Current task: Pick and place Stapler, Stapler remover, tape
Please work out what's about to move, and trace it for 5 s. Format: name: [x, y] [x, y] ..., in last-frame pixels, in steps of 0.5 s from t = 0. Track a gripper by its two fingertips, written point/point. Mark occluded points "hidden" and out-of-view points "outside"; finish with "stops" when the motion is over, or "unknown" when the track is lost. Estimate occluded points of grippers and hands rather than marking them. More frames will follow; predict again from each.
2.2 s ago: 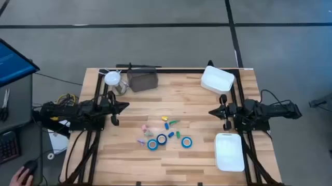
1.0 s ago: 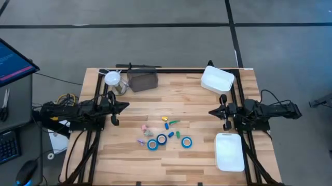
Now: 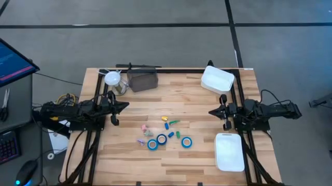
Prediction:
robot's left gripper: [129, 103]/[129, 103] [129, 103]/[129, 103] [129, 103]/[129, 103] [128, 102]/[128, 102] [133, 101]/[133, 102] [144, 104]/[144, 104] [142, 102]/[142, 102] stops
robot's right gripper: [209, 112]/[209, 112] [209, 112]/[209, 112] [209, 110]/[209, 110] [210, 107]/[210, 107] [210, 104]/[210, 104] [209, 104]/[209, 104] [199, 125]/[199, 125] [194, 129]/[194, 128] [189, 140]/[190, 135] stops

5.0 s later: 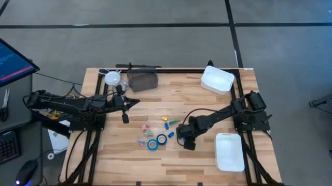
teal tape roll: [187, 142] [187, 141] hidden [214, 128] [229, 147] [228, 151] [227, 154] hidden [227, 154] stops
robot's right gripper: [188, 138]/[188, 135] [187, 133]/[187, 132] [192, 114]/[192, 113] [219, 127]/[219, 127] [233, 146]/[233, 146] [232, 152]/[233, 151] [229, 151]/[234, 147] [212, 138]/[215, 134] [191, 135]/[194, 133] [179, 134]/[182, 132] [178, 132]/[181, 130]

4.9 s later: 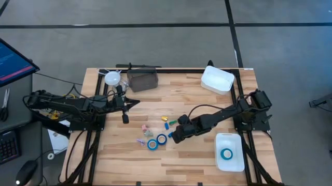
robot's right gripper: [178, 133]/[181, 131] [174, 136]/[177, 132] [171, 139]/[173, 136] [177, 137]/[180, 134] [176, 136]/[181, 131] [177, 134]/[181, 130] [179, 133]/[182, 130] [180, 133]/[181, 131] [184, 127]/[185, 126] [195, 107]/[197, 106] [206, 87]/[207, 86]

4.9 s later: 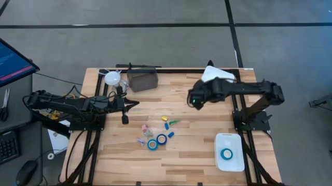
robot's left gripper: [139, 102]/[139, 103] [139, 102]/[139, 103] [139, 102]/[139, 103] [139, 102]/[139, 103] [139, 102]/[139, 103] [139, 102]/[139, 103] [139, 102]/[139, 103] [139, 102]/[139, 103] [142, 109]/[142, 109] [139, 117]/[139, 120] [138, 124]/[137, 129]
robot's right gripper: [204, 91]/[205, 90] [214, 78]/[216, 77] [213, 78]/[215, 77] [220, 83]/[221, 82] [219, 84]/[222, 83] [219, 86]/[223, 83] [205, 87]/[206, 85] [189, 102]/[190, 99] [191, 103]/[192, 99] [207, 102]/[209, 99] [210, 106]/[212, 104]

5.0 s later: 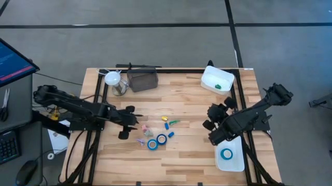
robot's left gripper: [138, 124]/[137, 129] [141, 125]/[140, 130] [143, 124]/[142, 128] [143, 125]/[142, 126] [143, 125]/[143, 125] [143, 125]/[143, 126] [148, 127]/[148, 130] [155, 120]/[155, 122] [147, 118]/[147, 118] [146, 121]/[146, 121] [137, 124]/[139, 126]
robot's right gripper: [210, 106]/[212, 104] [210, 106]/[213, 103] [210, 106]/[213, 103] [210, 106]/[213, 103] [210, 106]/[213, 103] [210, 106]/[213, 103] [211, 106]/[213, 103] [211, 102]/[213, 99] [212, 101]/[215, 98] stops

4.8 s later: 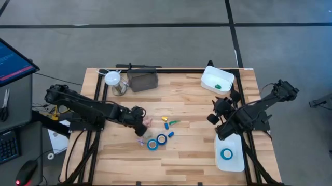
pink staple remover: [148, 123] [148, 123] [148, 123] [148, 123] [153, 124] [161, 128] [162, 129] hidden hidden hidden hidden
robot's left gripper: [140, 124]/[141, 124] [141, 122]/[144, 125] [143, 121]/[147, 124] [146, 121]/[150, 124] [148, 121]/[149, 122] [149, 122]/[150, 122] [156, 121]/[157, 122] [161, 121]/[162, 123] [166, 122]/[166, 122] [161, 122]/[161, 122] [157, 122]/[159, 125]

